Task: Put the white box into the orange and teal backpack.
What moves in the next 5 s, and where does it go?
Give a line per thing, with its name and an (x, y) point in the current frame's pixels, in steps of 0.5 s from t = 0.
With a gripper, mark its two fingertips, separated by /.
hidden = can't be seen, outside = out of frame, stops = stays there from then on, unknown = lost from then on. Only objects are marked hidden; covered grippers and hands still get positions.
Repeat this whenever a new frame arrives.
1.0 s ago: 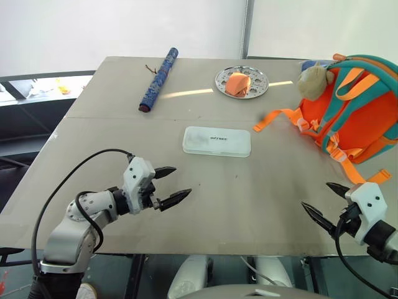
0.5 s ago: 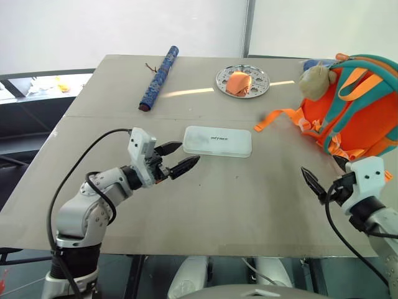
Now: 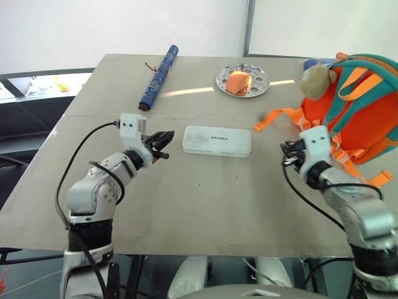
white plastic box: (217, 141) (213, 141) (218, 161) (222, 171) (221, 173) (215, 171) (214, 158) (214, 143) (193, 116) (179, 95) (207, 103)
orange and teal backpack: (353, 109) (348, 105) (348, 105) (348, 107) (348, 107) (353, 108) (352, 107) (351, 103) (333, 104) (297, 117) (295, 121)
beige plush zipper charm: (313, 82) (308, 78) (308, 79) (308, 80) (308, 80) (313, 82) (312, 80) (314, 75) (284, 75) (249, 115) (257, 132)
left gripper: (174, 131)/(170, 132) (187, 140)/(183, 136) (189, 163)/(184, 160) (194, 172)/(188, 171) (200, 174)/(194, 175) (209, 172)/(204, 173) (208, 159)/(204, 161) (209, 146)/(205, 149) (191, 120)/(188, 123) (178, 103)/(175, 107) (201, 116)/(195, 113)
right gripper: (280, 145)/(295, 140) (244, 140)/(248, 135) (250, 163)/(252, 159) (254, 173)/(256, 169) (252, 171)/(256, 166) (249, 171)/(252, 166) (333, 132)/(358, 130) (325, 104)/(335, 97) (274, 82)/(277, 82) (271, 133)/(274, 132) (285, 143)/(288, 142)

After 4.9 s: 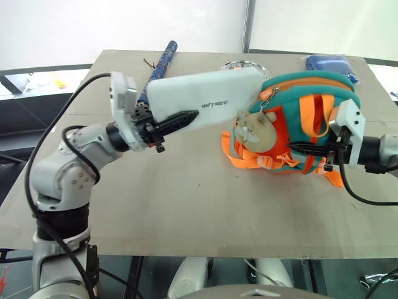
white plastic box: (204, 100) (219, 116) (264, 118) hidden hidden hidden hidden hidden hidden hidden hidden
orange and teal backpack: (295, 121) (296, 118) (298, 122) (299, 128) (284, 125) (269, 121) (267, 119) (260, 109) (261, 104) (263, 99) (264, 93)
beige plush zipper charm: (256, 131) (262, 135) (248, 139) (243, 138) (244, 136) (244, 131) (228, 115) (198, 135) (198, 147) (202, 130) (205, 113)
left gripper: (199, 112)/(193, 110) (210, 130)/(204, 124) (258, 128)/(254, 122) (289, 118)/(285, 113) (247, 126)/(244, 114) (230, 142)/(224, 125) (240, 134)/(233, 126) (210, 151)/(204, 148) (210, 161)/(204, 158) (214, 143)/(207, 139) (219, 125)/(210, 120)
right gripper: (286, 145)/(289, 144) (280, 135)/(282, 133) (266, 142)/(269, 140) (259, 146)/(261, 144) (261, 142)/(263, 139) (260, 136)/(262, 134) (255, 133)/(258, 131) (280, 112)/(283, 109) (286, 99)/(289, 97) (282, 86)/(286, 84) (279, 73)/(282, 70)

